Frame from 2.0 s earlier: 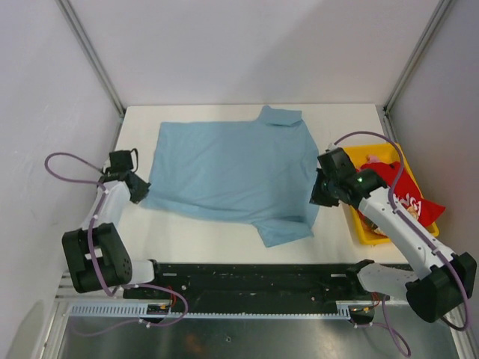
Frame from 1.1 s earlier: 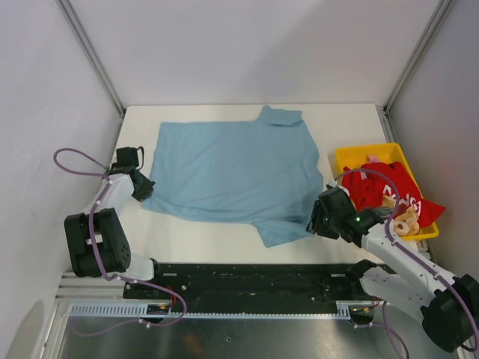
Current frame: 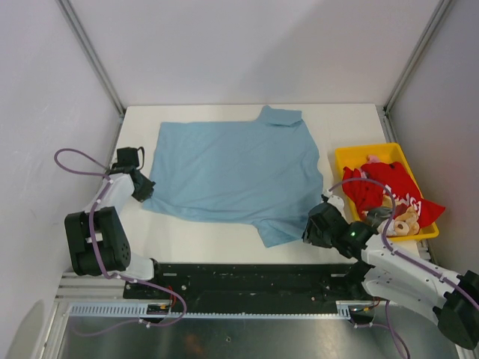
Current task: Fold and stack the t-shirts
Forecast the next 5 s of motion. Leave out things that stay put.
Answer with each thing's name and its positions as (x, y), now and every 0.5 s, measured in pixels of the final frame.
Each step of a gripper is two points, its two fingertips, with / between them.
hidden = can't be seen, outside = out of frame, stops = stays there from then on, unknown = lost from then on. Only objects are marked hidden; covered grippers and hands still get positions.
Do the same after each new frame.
light blue t-shirt: (239, 174) (239, 174) (239, 174) (239, 172) (239, 166) (238, 162) stops
robot's left gripper: (150, 195)/(150, 195) (150, 196)/(150, 196) (151, 196)/(151, 196) (149, 189)/(149, 189) (153, 177)/(153, 177) (154, 178)/(154, 178) (153, 174)/(153, 174) (153, 173)/(153, 173) (151, 174)/(151, 174) (151, 173)/(151, 173) (147, 178)/(154, 170)
robot's right gripper: (303, 236)/(313, 238) (306, 228)/(315, 231) (309, 231)/(309, 231) (307, 213)/(307, 213) (299, 181)/(299, 181) (301, 164)/(301, 164) (307, 164)/(307, 164) (308, 167)/(308, 167) (309, 168)/(309, 168) (309, 167)/(309, 167) (305, 163)/(311, 166)

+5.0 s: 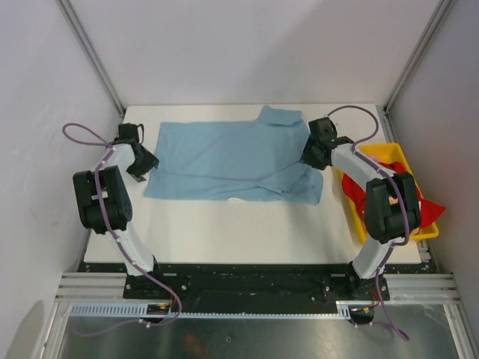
robot's left gripper: (145, 179)/(155, 168) (140, 182)/(153, 167) (143, 187)/(155, 172) (143, 187)/(155, 172) (144, 186)/(156, 171) (145, 187)/(158, 173) (146, 186)/(159, 172) (151, 188)/(161, 177) (156, 192)/(163, 182) (156, 194)/(163, 184) (155, 196)/(162, 187)
robot's right gripper: (304, 162)/(313, 165) (283, 172)/(291, 174) (276, 189)/(285, 190) (280, 190)/(280, 190) (269, 167)/(269, 167) (262, 167)/(263, 166) (253, 170)/(263, 165) (280, 150)/(290, 150) (313, 195)/(320, 197) (311, 196)/(316, 197) (320, 191)/(320, 191)

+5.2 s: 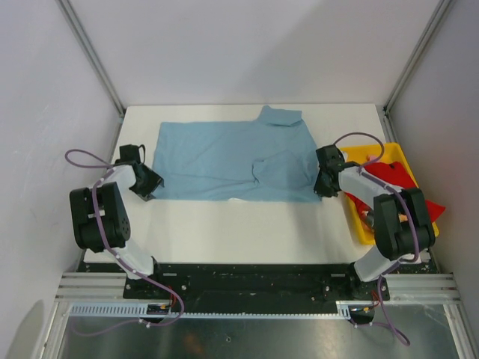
robot's left gripper: (155, 196)/(162, 187) (143, 197)/(150, 186) (143, 201)/(148, 192) (143, 198)/(146, 193) (147, 195)/(147, 195) stops
robot's right gripper: (321, 194)/(321, 194) (317, 198)/(322, 199) (315, 196)/(322, 198) (315, 196)/(323, 199) (314, 199)/(326, 202) (316, 200)/(324, 203) (313, 194)/(325, 197) (314, 201)/(325, 204) (314, 199)/(324, 202) (312, 198)/(323, 202) (317, 199)/(319, 199)

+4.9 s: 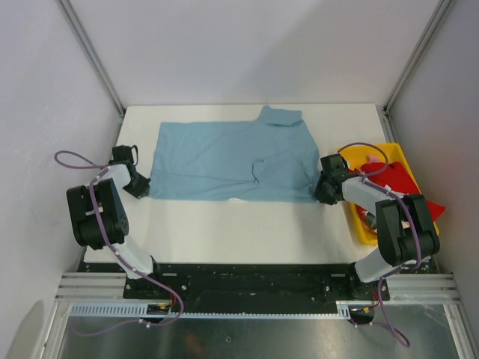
light blue t-shirt: (237, 159) (237, 162) (238, 179) (238, 193) stops
robot's left gripper: (147, 194)/(147, 194) (147, 198)/(147, 198) (141, 214)/(141, 214) (135, 232)/(138, 228) (130, 179)/(143, 168) (155, 149)/(163, 145) (155, 145)/(161, 143) (156, 150)/(161, 148) (159, 149)/(161, 148) stops
robot's right gripper: (316, 198)/(320, 200) (319, 202)/(319, 202) (317, 229)/(317, 229) (314, 243)/(320, 247) (300, 191)/(313, 197) (298, 157)/(308, 162) (296, 159)/(306, 163) (296, 161)/(305, 166) (295, 159)/(304, 163) (295, 150)/(304, 154) (299, 143)/(307, 146)

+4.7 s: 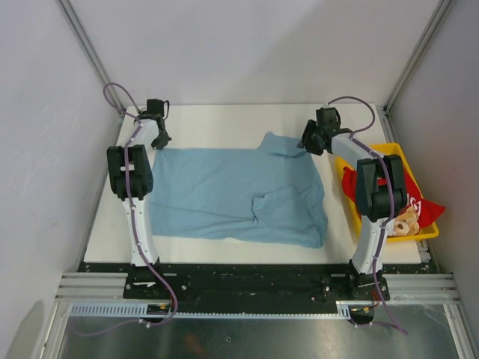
light blue t-shirt: (238, 193) (238, 193) (238, 193) (238, 193) (239, 191) (238, 192) (238, 195) (237, 199) (236, 202) stops
robot's left gripper: (161, 148)/(161, 148) (161, 148)/(161, 148) (161, 148)/(161, 148) (161, 148)/(161, 148) (160, 148)/(160, 148) (159, 146)/(159, 146) (159, 152)/(159, 152) (152, 164)/(152, 164) (152, 171)/(152, 171) (150, 179)/(155, 176) (151, 171)/(155, 167)
robot's right gripper: (298, 146)/(307, 150) (298, 143)/(307, 146) (302, 141)/(309, 143) (303, 140)/(303, 140) (305, 126)/(305, 126) (308, 123)/(308, 123) (310, 138)/(310, 138) (307, 169)/(307, 169) (310, 190)/(310, 190) (309, 194)/(309, 194) (306, 195)/(306, 195)

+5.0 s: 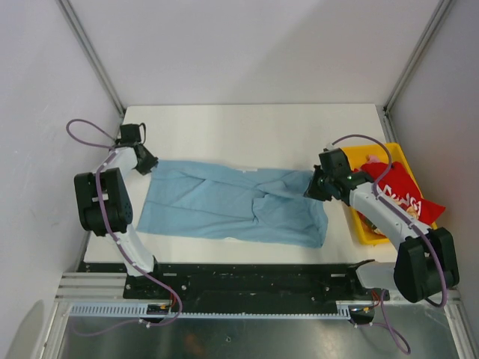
robot's left gripper: (151, 170)/(155, 167) (153, 172)/(156, 169) (152, 174)/(156, 170) (153, 176)/(157, 172) (154, 172)/(154, 172) (151, 166)/(151, 166) (150, 170)/(150, 170) (150, 184)/(155, 179) (151, 181)/(154, 178) stops
robot's right gripper: (306, 195)/(306, 195) (304, 195)/(304, 195) (304, 195)/(304, 195) (303, 195)/(303, 195) (303, 195)/(303, 195) (306, 192)/(306, 192) (314, 194)/(314, 194) (311, 207)/(311, 207) stops

